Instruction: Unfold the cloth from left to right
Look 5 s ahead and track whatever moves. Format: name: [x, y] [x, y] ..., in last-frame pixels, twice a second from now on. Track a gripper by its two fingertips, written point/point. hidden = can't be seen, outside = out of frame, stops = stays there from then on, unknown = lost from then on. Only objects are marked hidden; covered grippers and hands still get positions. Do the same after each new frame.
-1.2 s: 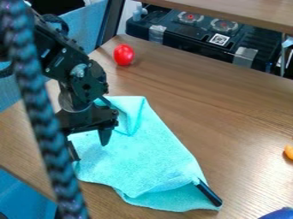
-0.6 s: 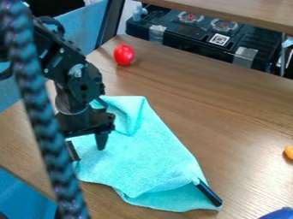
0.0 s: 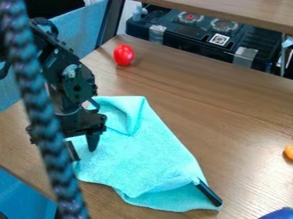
turquoise cloth with black tabs: [136, 155] [136, 155] [136, 155] [135, 154] [133, 155] [136, 157] [136, 157] [139, 153] [149, 150] [163, 151] [173, 150]
black robot gripper: [92, 151]/[49, 156] [84, 160]/[42, 166] [83, 165]/[42, 170] [83, 161]/[61, 163] [75, 163]/[68, 164] [101, 147]/[93, 148] [135, 136]/[127, 138] [168, 121]/[161, 123] [199, 107]/[192, 109] [224, 99]/[217, 100] [239, 96]/[232, 97]

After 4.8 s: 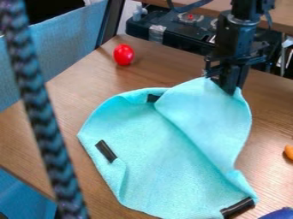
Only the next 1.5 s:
turquoise cloth with black tabs: [170, 150] [177, 151] [183, 151] [188, 151]
black robot gripper: [237, 93]/[230, 95] [242, 100]/[234, 100] [246, 107]/[238, 105] [250, 112]/[242, 109]

